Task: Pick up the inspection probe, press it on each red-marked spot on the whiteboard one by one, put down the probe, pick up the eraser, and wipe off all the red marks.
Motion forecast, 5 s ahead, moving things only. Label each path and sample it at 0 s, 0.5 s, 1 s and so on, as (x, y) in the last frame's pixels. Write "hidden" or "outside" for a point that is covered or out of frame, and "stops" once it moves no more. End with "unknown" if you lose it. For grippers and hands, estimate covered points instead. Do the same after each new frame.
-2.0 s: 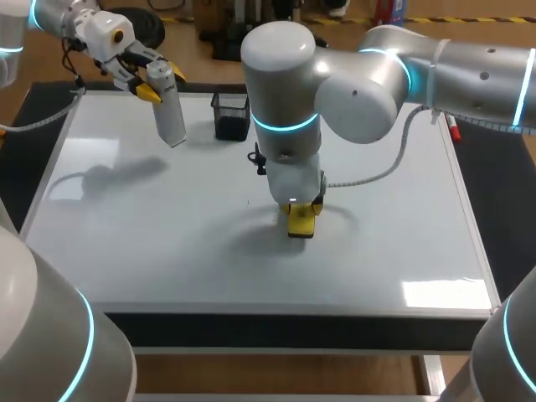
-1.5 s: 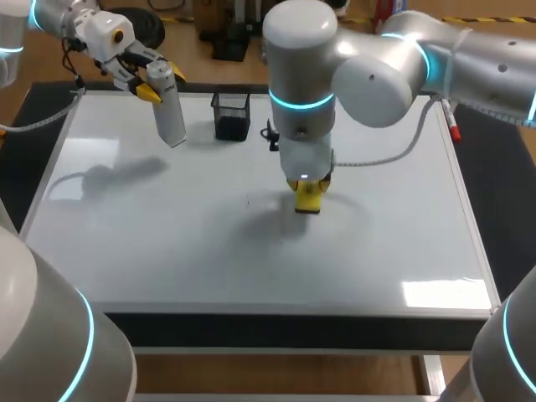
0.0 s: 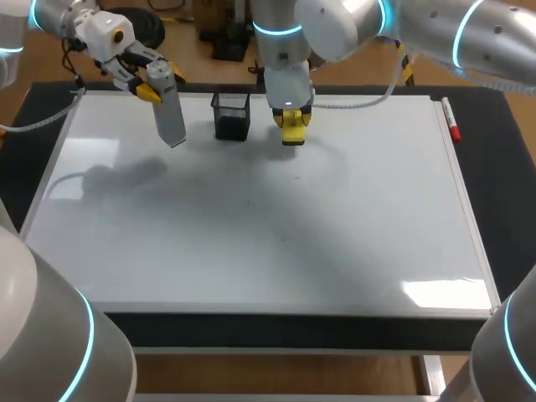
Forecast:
gray inspection probe: (167, 104) (167, 104) (167, 104) (167, 104) (167, 104) (167, 104) (167, 104) (167, 104) (172, 90) (182, 63) (198, 47)
robot's left gripper: (170, 86) (170, 86) (170, 86) (170, 86) (170, 86) (170, 86) (170, 86) (170, 86) (177, 70) (190, 40) (205, 24)
robot's right gripper: (294, 123) (290, 126) (292, 127) (305, 119) (331, 103) (360, 98) (367, 100) stops

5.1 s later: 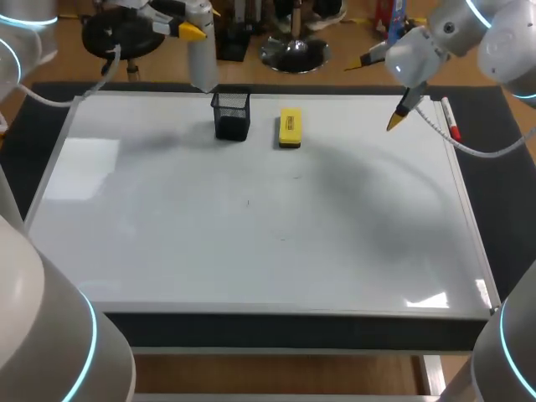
gray inspection probe: (201, 44) (212, 42) (218, 46) (224, 49) (228, 56) (227, 59) (227, 62) (228, 66) (228, 71) (230, 78) (230, 84)
robot's left gripper: (209, 22) (219, 20) (224, 24) (230, 25) (233, 31) (233, 32) (231, 35) (233, 39) (233, 44) (236, 51) (235, 59)

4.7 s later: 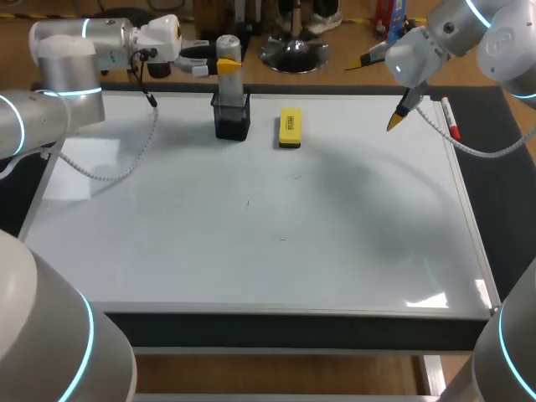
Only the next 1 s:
robot's left gripper: (235, 54) (236, 61) (237, 66)

